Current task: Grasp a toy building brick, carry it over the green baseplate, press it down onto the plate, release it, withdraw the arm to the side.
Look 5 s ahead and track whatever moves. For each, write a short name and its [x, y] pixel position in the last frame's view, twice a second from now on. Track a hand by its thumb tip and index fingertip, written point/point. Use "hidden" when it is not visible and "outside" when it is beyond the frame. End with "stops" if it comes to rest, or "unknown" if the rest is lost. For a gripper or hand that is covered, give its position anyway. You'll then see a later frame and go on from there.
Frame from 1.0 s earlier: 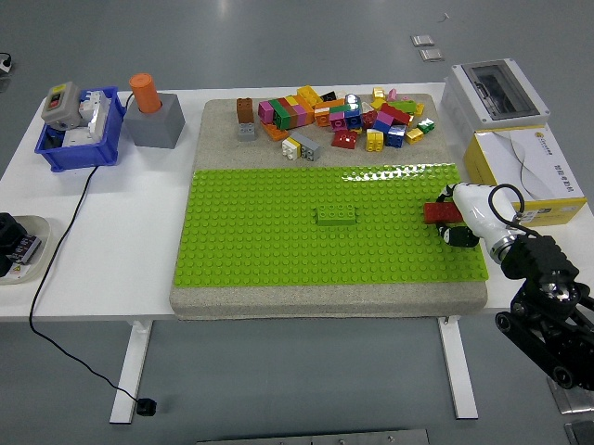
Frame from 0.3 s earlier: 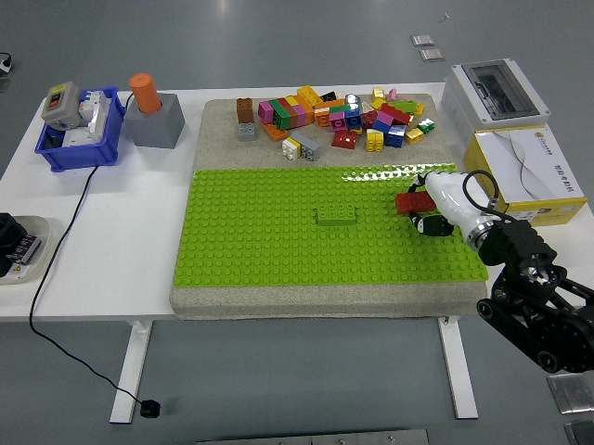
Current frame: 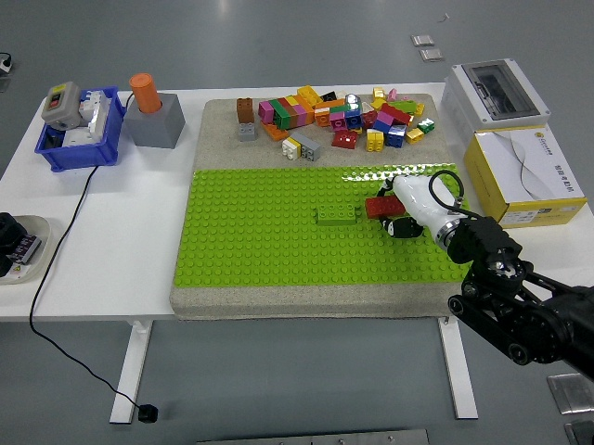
red toy brick: [384, 206] [379, 210] [374, 211] [373, 212] [371, 213] stops
lime green toy brick: [401, 108] [401, 108] [401, 108] [401, 108] [401, 106] [390, 65] [374, 5] hidden [425, 96] [441, 208] [441, 208]
white and black robot hand: [380, 218]/[378, 196] [374, 220]/[372, 198] [369, 222]/[368, 200] [368, 222]/[366, 202] [367, 223]/[365, 202] [365, 224]/[363, 202] [364, 223]/[363, 197] [363, 218]/[367, 181] [357, 230]/[372, 206] [350, 231]/[365, 212] [349, 230]/[364, 215]
human hand: outside outside outside outside [379, 63]/[386, 70] [393, 62]/[389, 76] [384, 11]/[364, 25] outside [420, 86]/[439, 105] [432, 192]/[455, 214] [351, 87]/[359, 93]

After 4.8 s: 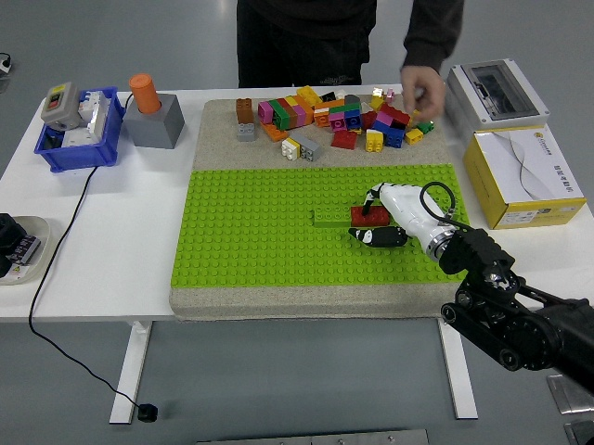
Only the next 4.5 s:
white and black robot hand: [349, 230]/[364, 214] [350, 229]/[365, 215] [380, 192]/[394, 172] [477, 204]/[471, 178] [461, 210]/[458, 183] [448, 213]/[447, 186] [438, 214]/[441, 187] [428, 215]/[435, 188] [428, 215]/[436, 189] [427, 214]/[440, 190]
human hand: [409, 110]/[418, 119] [264, 53]/[271, 54] [113, 82]/[124, 87] outside outside outside outside outside outside outside

